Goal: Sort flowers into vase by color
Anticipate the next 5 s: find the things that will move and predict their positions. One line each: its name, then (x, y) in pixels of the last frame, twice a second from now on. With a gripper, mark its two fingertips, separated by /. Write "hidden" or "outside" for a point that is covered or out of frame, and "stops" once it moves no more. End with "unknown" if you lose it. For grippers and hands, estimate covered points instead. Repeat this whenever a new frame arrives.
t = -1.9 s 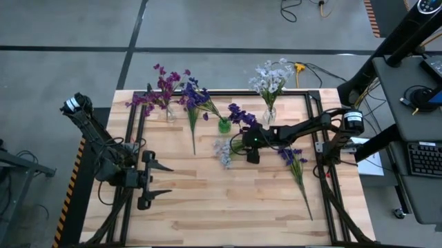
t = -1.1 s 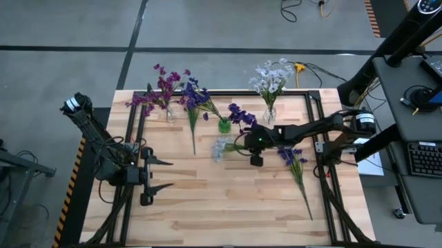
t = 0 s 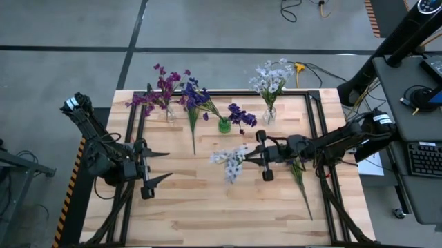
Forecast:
white flower bunch: (231, 163) (253, 143) (278, 98) (293, 75) (293, 69) (283, 74) (283, 74) (277, 76) (272, 76) (268, 79) (267, 80)
robot's left gripper: (169, 155)/(172, 173) (168, 152)/(172, 169) (168, 150)/(173, 167) (169, 147)/(174, 164) stops
robot's right gripper: (241, 158)/(241, 158) (255, 140)/(255, 139) (276, 107)/(277, 107) (290, 93)/(290, 92) (287, 84)/(287, 84) (279, 90)/(279, 90) (279, 88)/(279, 88) (274, 90)/(275, 89) (271, 88)/(271, 88) (268, 90)/(269, 89) (267, 91)/(267, 90)

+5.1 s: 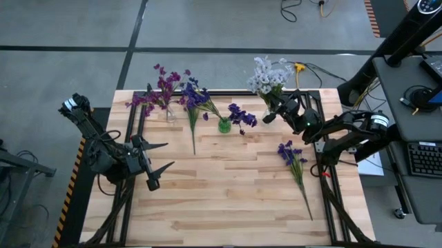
robot's right gripper: (267, 91)/(267, 90) (267, 91)/(267, 91) (267, 91)/(267, 91) (267, 90)/(270, 89) (264, 93)/(270, 88) (264, 97)/(271, 92) (265, 102)/(274, 96) (267, 109)/(275, 104) (259, 122)/(264, 117) (255, 105)/(261, 98) (262, 72)/(269, 67)

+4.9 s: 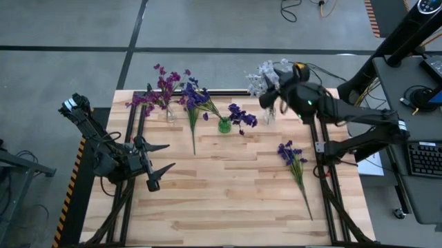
robot's left gripper: (170, 147)/(175, 163) (170, 147)/(175, 163) (170, 147)/(175, 163) (179, 154)/(185, 169) (195, 156)/(201, 168) (189, 145)/(198, 151) (186, 142)/(196, 146) (184, 137)/(194, 141) (187, 139)/(191, 140) (189, 140)/(189, 140) (187, 142)/(187, 142)

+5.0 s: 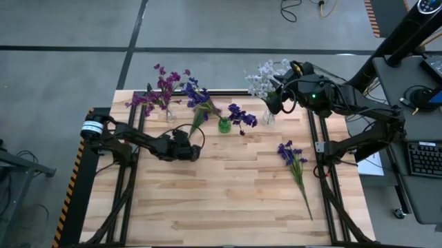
magenta flower bunch: (200, 116) (203, 127) (209, 152) (214, 192) (219, 209) (224, 210) (229, 202) (233, 185) stops
robot's left gripper: (187, 142)/(187, 142) (185, 151)/(185, 151) (174, 169)/(174, 169) (179, 187)/(179, 187) (185, 195)/(185, 195) (199, 186)/(199, 186) (205, 187)/(205, 187) (207, 176)/(207, 176) (210, 173)/(210, 173) (210, 173)/(210, 173) (210, 169)/(210, 171)
robot's right gripper: (271, 80)/(273, 77) (266, 85)/(268, 82) (263, 94)/(264, 91) (255, 123)/(256, 119) (261, 140)/(262, 136) (254, 157)/(254, 154) (237, 177)/(237, 173) (233, 182)/(233, 173) (217, 178)/(218, 166) (212, 178)/(213, 171) (212, 174)/(213, 174)

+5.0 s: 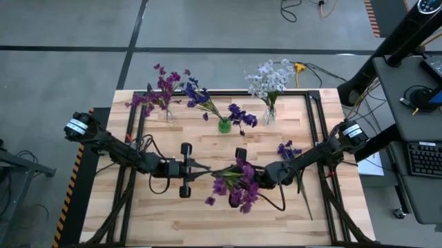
magenta flower bunch: (233, 185) (229, 183) (225, 182) (222, 181) (222, 181) (216, 172) (202, 154) (189, 136) (177, 121) (165, 107) (157, 94)
robot's left gripper: (210, 169)/(210, 171) (212, 164)/(212, 177) (211, 162)/(210, 178) (218, 162)/(218, 179) (228, 166)/(228, 182) (228, 168)/(228, 170) (227, 162)/(227, 163) (199, 136)/(199, 137) (167, 114)/(168, 115) (162, 110)/(163, 111) (165, 99)/(165, 99)
robot's right gripper: (212, 174)/(213, 174) (215, 171)/(215, 171) (222, 169)/(222, 169) (221, 170)/(221, 170) (221, 170)/(221, 170) (221, 171)/(221, 167) (222, 172)/(224, 161) (230, 164)/(233, 154) (251, 159)/(255, 150) (256, 160)/(259, 151) (255, 158)/(259, 150)

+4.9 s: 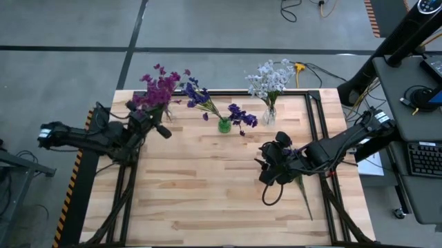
magenta flower bunch: (156, 95) (160, 91) (163, 88) (163, 86) (163, 85) (162, 85) (161, 85) (159, 89) (157, 92) (156, 95) (156, 96)
robot's left gripper: (165, 102)/(165, 102) (167, 93)/(168, 93) (166, 92)/(166, 92) (166, 88)/(166, 89) (165, 89)/(165, 89) (165, 89)/(166, 89) (165, 89)/(166, 89) (161, 87)/(166, 90) (158, 86)/(166, 90) (157, 91)/(169, 97) (154, 93)/(167, 100)

